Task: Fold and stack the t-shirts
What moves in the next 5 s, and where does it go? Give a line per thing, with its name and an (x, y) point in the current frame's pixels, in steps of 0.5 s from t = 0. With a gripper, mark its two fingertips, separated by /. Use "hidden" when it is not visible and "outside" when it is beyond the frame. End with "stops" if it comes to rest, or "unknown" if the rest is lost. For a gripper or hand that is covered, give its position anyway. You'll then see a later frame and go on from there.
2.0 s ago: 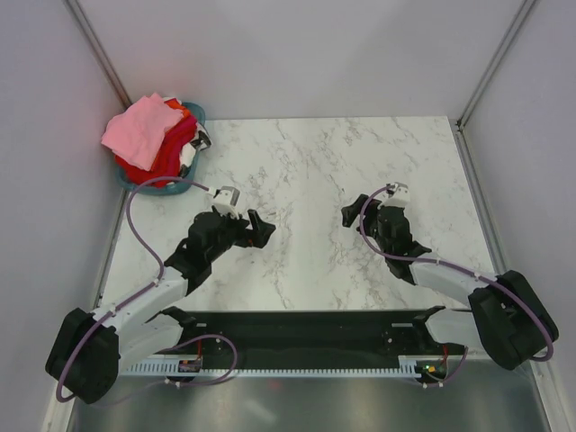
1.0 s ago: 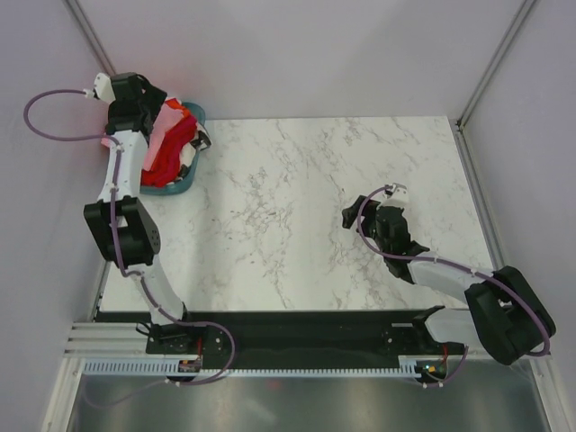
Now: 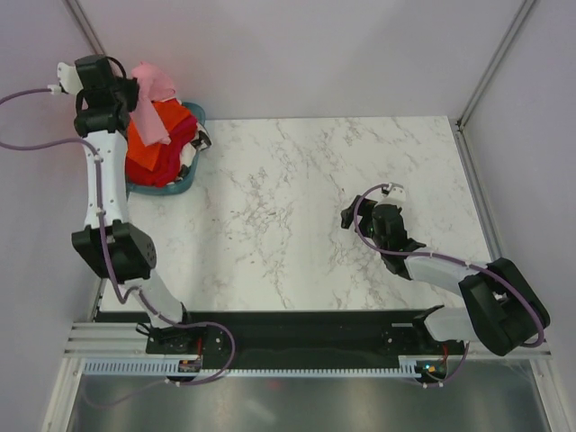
pink t-shirt: (148, 101) (276, 121) (281, 215) (280, 215) (280, 215) (311, 198) (332, 194) (338, 204) (358, 223) (371, 239) (369, 240)
robot's left gripper: (136, 84)/(136, 84) (268, 75)/(268, 75) (235, 219)/(254, 198) (245, 207)/(273, 198) (240, 220)/(267, 214) (231, 227)/(257, 223) (222, 223)/(247, 218) (246, 226)/(272, 228) (264, 227)/(287, 229) (283, 214)/(305, 210) (307, 216)/(308, 216)
robot's right gripper: (343, 213)/(367, 218) (356, 210)/(380, 218) (358, 207)/(381, 215) (327, 221)/(341, 221) (309, 225)/(317, 225) (322, 185)/(322, 185) (307, 134)/(307, 134) (369, 119)/(369, 119) (418, 167)/(418, 167) (429, 200)/(429, 200) (426, 202)/(426, 202)

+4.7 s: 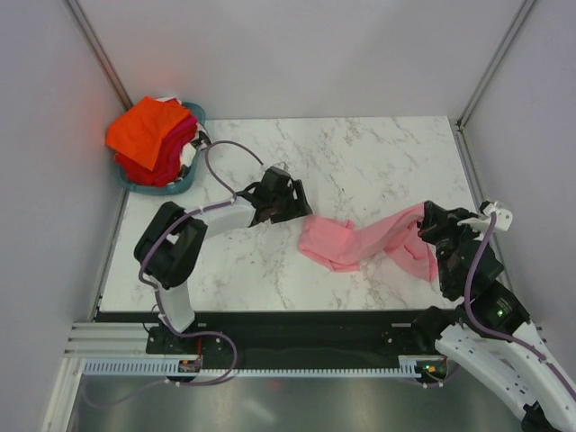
pink t-shirt: (372, 240) (367, 239) (332, 229) (277, 212) (280, 203) (287, 226) (282, 237) (281, 240) (280, 239) (279, 234) (279, 234)
robot's left gripper: (292, 217)/(311, 212) (311, 219)/(311, 219) (268, 165)/(268, 165) (173, 155)/(173, 155) (206, 186)/(206, 186) (177, 180)/(177, 180) (145, 184)/(145, 184) (157, 187)/(157, 187) (227, 171)/(251, 157) (205, 218)/(227, 203) (203, 266)/(216, 253)
robot's right gripper: (427, 201)/(427, 201) (426, 202)/(426, 202) (386, 196)/(386, 196) (405, 151)/(405, 151) (381, 175)/(381, 175) (408, 175)/(408, 175) (403, 176)/(403, 176) (407, 178)/(407, 178) (351, 158)/(377, 168) (368, 219)/(387, 227) (371, 251)/(385, 259)

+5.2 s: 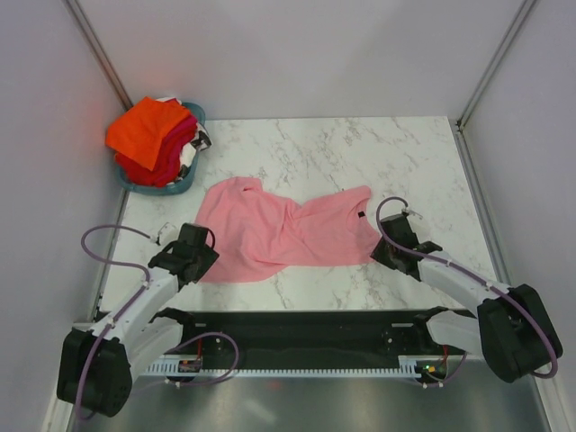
pink t-shirt: (279, 234) (279, 233) (279, 233) (279, 232) (280, 230) (280, 230) (281, 224) (282, 222) (282, 223) (283, 219) (289, 218)
robot's left gripper: (201, 269)/(212, 256) (193, 280)/(203, 265) (185, 282)/(193, 267) (178, 283)/(187, 267) (182, 283)/(188, 271) (187, 276)/(187, 276) (187, 250)/(187, 250) (188, 243)/(188, 243) (191, 243)/(191, 243) (192, 244)/(192, 244) (176, 187)/(176, 187)
robot's right gripper: (374, 255)/(380, 258) (376, 247)/(376, 247) (378, 244)/(378, 244) (377, 242)/(377, 242) (380, 235)/(380, 235) (380, 236)/(380, 236) (351, 158)/(374, 172) (366, 218)/(376, 222) (362, 240)/(370, 242) (363, 230)/(363, 230) (403, 145)/(403, 145)

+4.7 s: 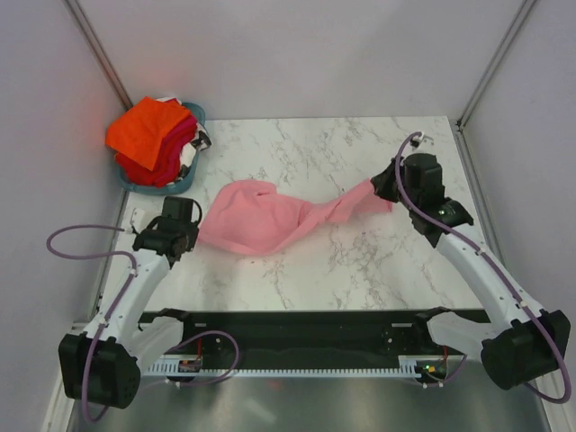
pink t-shirt: (284, 215) (294, 221) (304, 228) (325, 226) (322, 229) (320, 231) (320, 232) (320, 232) (319, 233) (317, 234) (309, 210)
robot's left gripper: (191, 232)/(191, 232) (152, 175)/(152, 175) (156, 174)/(156, 174) (189, 165)/(189, 165) (207, 167)/(219, 143) (231, 236)/(241, 225) (255, 264)/(263, 259) (266, 265)/(275, 260) (282, 259)/(282, 259) (266, 240)/(266, 240) (215, 185)/(215, 185)
robot's right gripper: (374, 180)/(374, 180) (447, 140)/(447, 140) (458, 156)/(458, 156) (438, 166)/(438, 166) (422, 170)/(422, 170) (416, 176)/(416, 176) (415, 180)/(415, 180) (415, 181)/(415, 181) (416, 181)/(416, 181) (408, 192)/(408, 192) (390, 158)/(390, 158)

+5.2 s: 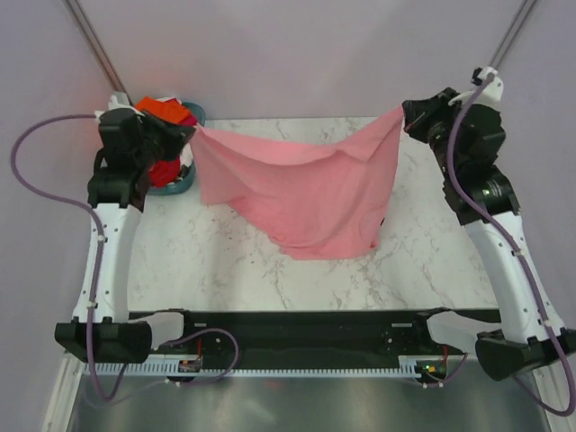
pink t-shirt: (306, 187) (306, 187) (307, 192) (311, 179) (321, 113) (309, 171) (311, 188) (311, 198) (312, 189) (312, 187) (312, 184)
robot's left gripper: (194, 130)/(194, 130) (113, 127)/(113, 127) (187, 154)/(187, 154) (199, 92)/(199, 92) (215, 112)/(215, 112) (226, 219)/(226, 219) (215, 230)/(215, 230) (215, 231)/(215, 231) (213, 214)/(213, 214) (214, 201)/(214, 201) (215, 195)/(215, 195)
robot's right gripper: (408, 102)/(408, 102) (571, 147)/(571, 147) (456, 113)/(456, 113) (426, 35)/(426, 35) (406, 110)/(406, 110) (401, 196)/(401, 196) (411, 223)/(411, 223) (404, 222)/(404, 222) (405, 182)/(405, 182) (402, 169)/(402, 169) (399, 158)/(399, 158)

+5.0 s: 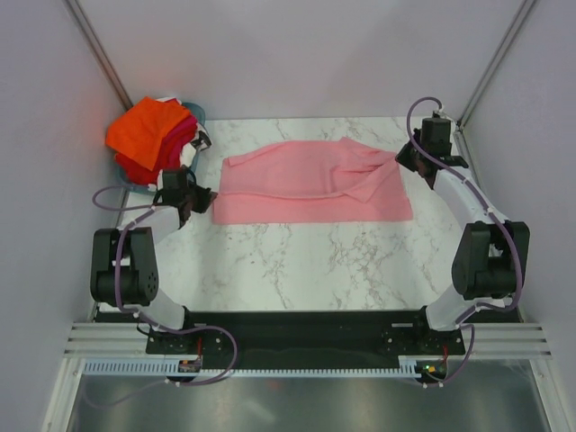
pink t-shirt: (312, 184) (312, 183) (312, 183) (312, 183) (312, 183) (312, 183) (312, 183) (315, 179) (317, 175) (319, 187) (314, 119)
robot's left gripper: (215, 194)/(215, 194) (212, 194)/(219, 178) (212, 234)/(217, 221) (214, 232)/(218, 221) (216, 225)/(219, 216) (216, 217)/(217, 212) (214, 211)/(214, 211) (203, 173)/(203, 173) (166, 138)/(166, 138) (180, 133)/(180, 133) (173, 62)/(173, 62)
robot's right gripper: (399, 157)/(399, 157) (388, 155)/(404, 167) (403, 213)/(409, 222) (399, 208)/(408, 220) (405, 210)/(405, 210) (405, 209)/(405, 209) (411, 202)/(411, 202) (426, 168)/(426, 168) (486, 131)/(486, 131) (453, 120)/(453, 120) (462, 48)/(462, 48)

